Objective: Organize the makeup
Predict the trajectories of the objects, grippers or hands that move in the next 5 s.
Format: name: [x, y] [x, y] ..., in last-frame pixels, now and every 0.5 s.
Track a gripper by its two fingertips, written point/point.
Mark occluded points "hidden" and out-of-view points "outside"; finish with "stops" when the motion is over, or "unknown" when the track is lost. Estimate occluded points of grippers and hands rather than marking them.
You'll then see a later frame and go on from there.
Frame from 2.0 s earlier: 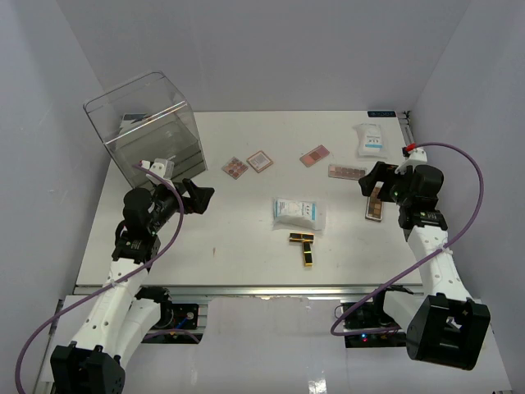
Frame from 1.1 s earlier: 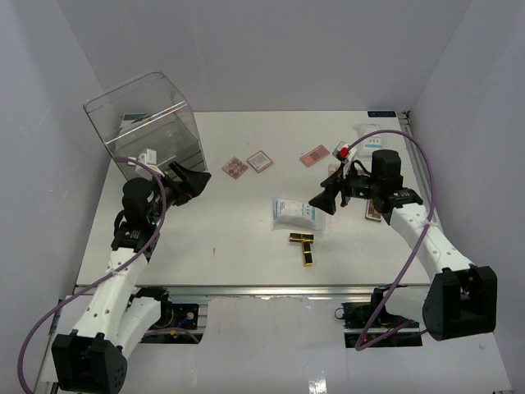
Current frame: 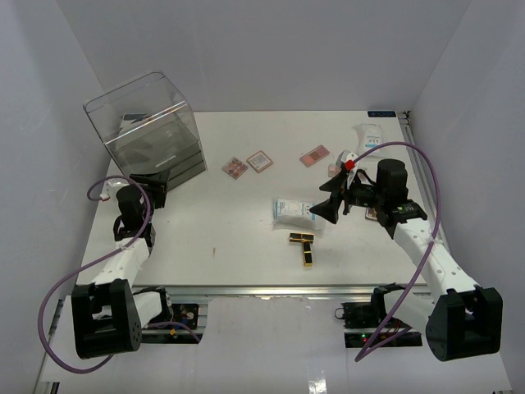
robot's left gripper: [165, 185]/[167, 171] [164, 174]/[165, 167] [161, 170]/[160, 163] [160, 165]/[159, 162] [160, 162]/[159, 161] [161, 164]/[161, 163] [163, 164]/[163, 163] [165, 162]/[165, 161] [167, 163]/[167, 162] [169, 166]/[168, 161] [174, 175]/[176, 165]
robot's right gripper: [309, 208]/[319, 188] [309, 208]/[319, 189] [309, 209]/[319, 190] [310, 209]/[319, 190] [308, 212]/[316, 193] [271, 197]/[275, 179] [224, 161]/[228, 153] [209, 143]/[214, 136] [197, 143]/[202, 136] stops

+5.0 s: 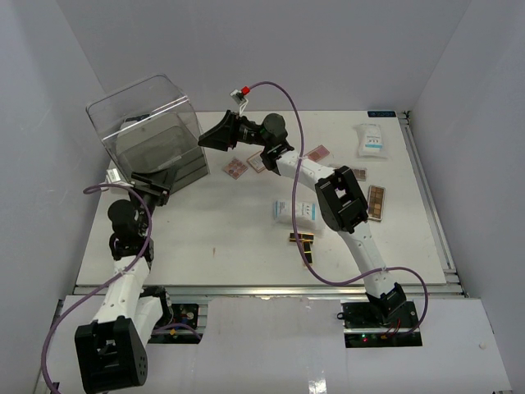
robot's left gripper: [174, 175]/[176, 166] [176, 193]/[177, 190] [166, 189]/[167, 187] [158, 167]/[158, 164] [156, 159]/[156, 157] [154, 152]/[154, 150] [151, 140]/[152, 138] [153, 141]/[153, 139] [151, 141]/[152, 139] [149, 139]/[150, 137] [148, 138]/[148, 136]
robot's right gripper: [198, 143]/[199, 139] [198, 138]/[198, 134] [200, 136]/[199, 132] [201, 138]/[200, 136] [204, 142]/[203, 139] [236, 156]/[239, 152] [259, 169]/[275, 157] [258, 169]/[275, 158] [253, 167]/[270, 155] stops

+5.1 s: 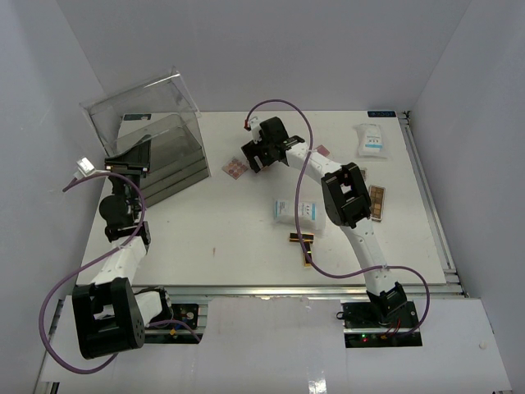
square peach-rimmed compact: [260, 162] [258, 164] [246, 170] [202, 169] [180, 153] [170, 143] [167, 140] [176, 147] stops
robot's right gripper: [252, 167]/[268, 156] [255, 170]/[268, 159] [240, 181]/[241, 159] [210, 189]/[205, 167] [185, 166]/[184, 145] [170, 151]/[175, 131] [162, 147]/[169, 128] [165, 152]/[173, 129] [167, 166]/[166, 136] [262, 182]/[267, 161] [328, 172]/[335, 153]

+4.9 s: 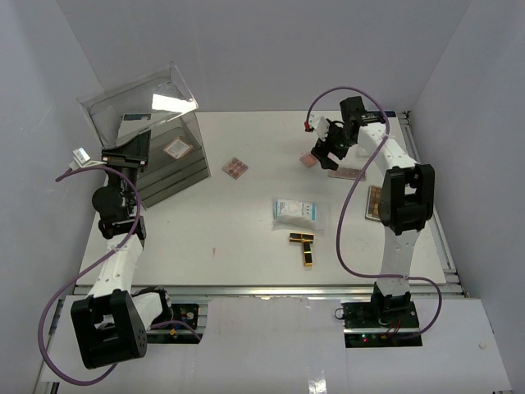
long mauve eyeshadow palette: [347, 172] [347, 172] [348, 172] [284, 179] [221, 185] [179, 171] [165, 149] [163, 149] [156, 151] [149, 157] [148, 158]
robot's right gripper: [323, 167]/[331, 149] [352, 180]/[357, 162] [352, 181]/[354, 167] [342, 177]/[344, 165] [236, 187]/[229, 171] [190, 177]/[185, 162] [173, 150]/[172, 136] [168, 151]/[166, 139] [171, 149]/[166, 135] [178, 156]/[169, 138] [202, 188]/[191, 162]

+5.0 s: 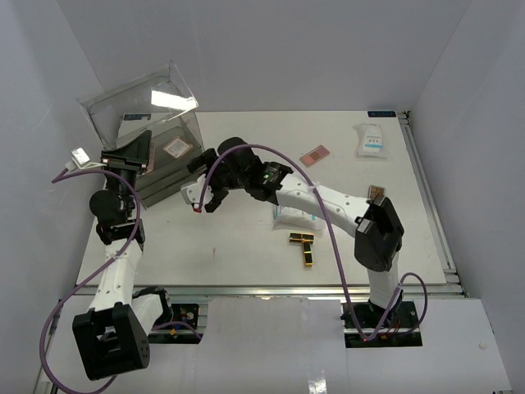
long brown eyeshadow palette: [375, 203] [375, 203] [375, 203] [375, 203] [361, 197] [328, 184] hidden [183, 164] [165, 145] [168, 134] [173, 144]
robot's right gripper: [202, 188]/[192, 162] [334, 169]/[354, 159] [375, 191]/[401, 195] [364, 199]/[387, 205] [370, 201]/[384, 204] [296, 182]/[302, 168] [228, 193]/[219, 181] [176, 165]/[172, 152] [162, 147]/[163, 134] [166, 143]/[168, 129] [166, 151]/[170, 128]

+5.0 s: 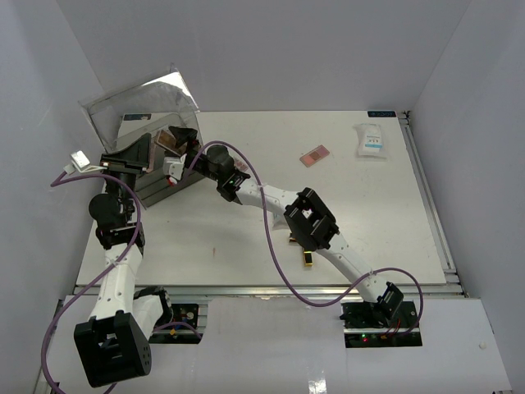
small pink blush palette: [314, 156] [314, 156] hidden hidden [314, 156] [314, 156] [314, 156] [314, 156] [315, 156] [309, 160] [276, 172]
robot's right gripper: [166, 151]/[170, 128] [175, 167]/[176, 142] [209, 198]/[196, 170] [295, 153]/[310, 139] [317, 140]/[338, 145] [309, 141]/[329, 148] [308, 150]/[329, 157] [309, 151]/[327, 158] [308, 151]/[324, 156] [305, 154]/[316, 157] [272, 173]/[281, 167]

